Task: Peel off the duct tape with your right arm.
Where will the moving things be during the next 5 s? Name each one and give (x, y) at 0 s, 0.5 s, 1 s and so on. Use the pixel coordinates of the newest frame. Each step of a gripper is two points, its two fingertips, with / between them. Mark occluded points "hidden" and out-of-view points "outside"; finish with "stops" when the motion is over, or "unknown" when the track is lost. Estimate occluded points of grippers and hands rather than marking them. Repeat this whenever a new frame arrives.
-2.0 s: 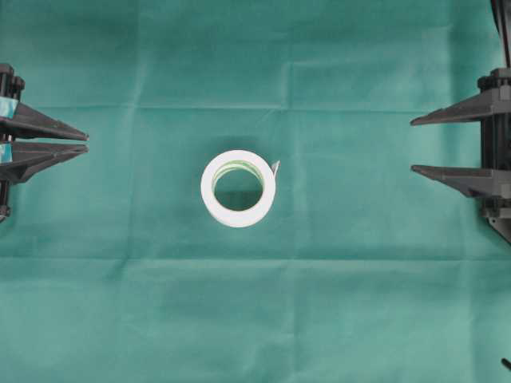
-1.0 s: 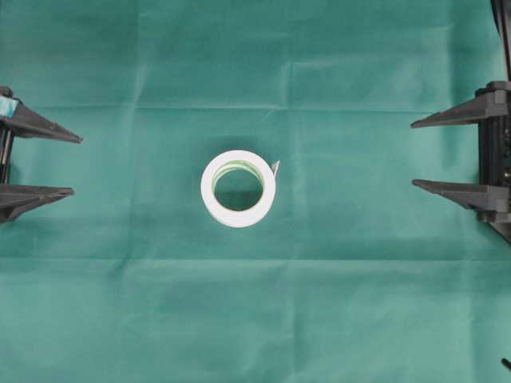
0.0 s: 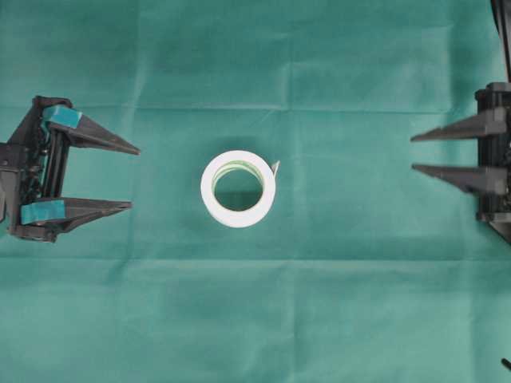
white duct tape roll: (238, 188) (238, 188) (238, 188) (238, 188) (238, 188) (238, 188) (238, 188) (238, 188) (238, 188) (236, 189) (223, 186)
robot's left gripper: (142, 148)/(132, 215) (166, 155)/(156, 221) (206, 163)/(198, 228) (241, 170)/(234, 234) (246, 190)/(237, 252) (244, 209)/(234, 268) (247, 213)/(238, 269) (241, 198)/(236, 252) (245, 203)/(239, 254) (242, 212)/(239, 236) (231, 217)/(230, 228)
robot's right gripper: (415, 163)/(414, 151) (414, 159)/(414, 159) (415, 160)/(415, 160) (415, 160)/(415, 160) (415, 161)/(415, 161) (410, 164)/(410, 164) (410, 166)/(410, 166) (410, 168)/(410, 168) stops

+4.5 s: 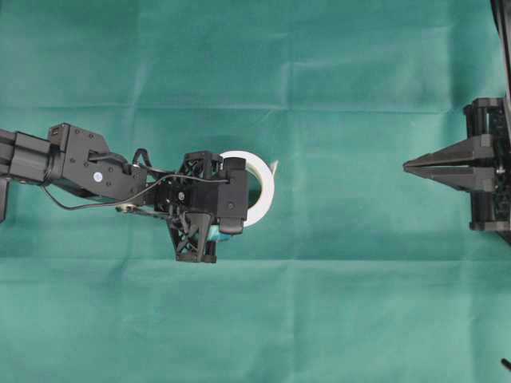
white duct tape roll: (236, 189) (223, 186) (209, 183) (200, 182) (202, 190) (201, 195) (198, 199) (196, 203) (195, 203) (194, 205) (192, 207)
robot's left gripper: (241, 213)/(239, 235) (231, 217)/(230, 228) (220, 212)/(218, 224) (208, 214)/(204, 228) (203, 227)/(196, 240) (201, 231)/(194, 244) (196, 238)/(189, 251) (194, 239)/(187, 251) (193, 238)/(186, 250) (191, 239)/(185, 251) (190, 240)/(183, 252)
robot's right gripper: (408, 171)/(408, 171) (408, 171)/(408, 171) (408, 172)/(408, 172) (402, 175)/(402, 175) (373, 178)/(373, 178) (339, 181)/(339, 181) (304, 207)/(299, 160) (262, 218)/(256, 164) (248, 233)/(239, 180) (249, 248)/(238, 197) (244, 231)/(241, 221)

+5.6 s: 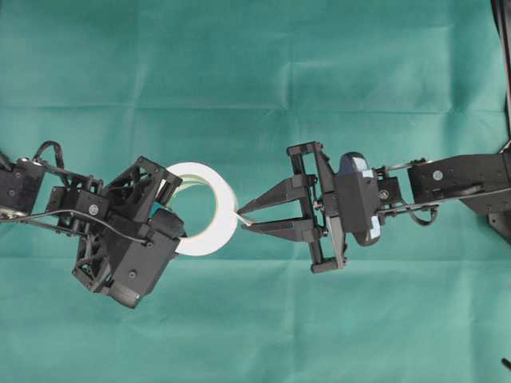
white duct tape roll: (192, 209) (192, 208) (192, 205) (191, 205) (194, 208) (197, 212) (195, 208) (196, 181) (196, 167) (194, 161) (188, 155)
robot's left gripper: (190, 240)/(183, 252) (190, 240)/(183, 252) (191, 239)/(184, 251) (190, 239)/(183, 251) (187, 234)/(180, 246) (186, 232)/(180, 243) (185, 227)/(179, 238) (189, 205)/(184, 217) (191, 187)/(188, 200) (191, 182)/(188, 195) (189, 173)/(188, 185)
robot's right gripper: (243, 230)/(242, 226) (243, 226)/(242, 222) (245, 208)/(245, 207) (241, 207)/(241, 207) (244, 228)/(244, 227) (246, 246)/(246, 245) (236, 253)/(236, 252) (232, 268)/(232, 267) (232, 277)/(232, 277) (228, 281)/(227, 281) (227, 291)/(227, 291)

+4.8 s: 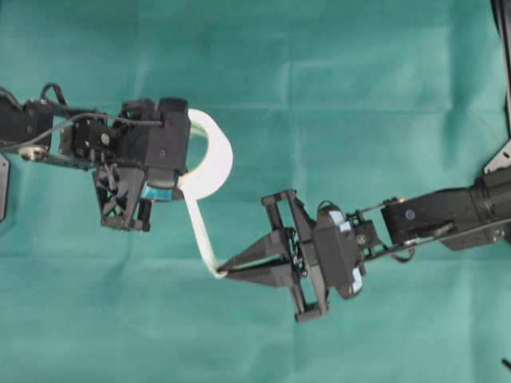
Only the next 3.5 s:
white duct tape roll: (189, 154) (185, 156) (171, 169) (162, 179) (162, 178) (159, 178) (156, 179) (154, 179)
robot's left gripper: (190, 173)/(189, 185) (187, 174)/(185, 186) (170, 188)/(168, 201) (158, 203)/(155, 215) (158, 202)/(156, 214) (157, 203)/(154, 215) (154, 204)/(151, 215) (165, 209)/(163, 220)
robot's right gripper: (227, 291)/(227, 291) (227, 290)/(227, 289) (243, 277)/(243, 276) (245, 263)/(244, 263) (249, 255)/(249, 255) (251, 258)/(249, 253) (261, 276)/(248, 234) (261, 276)/(249, 234)

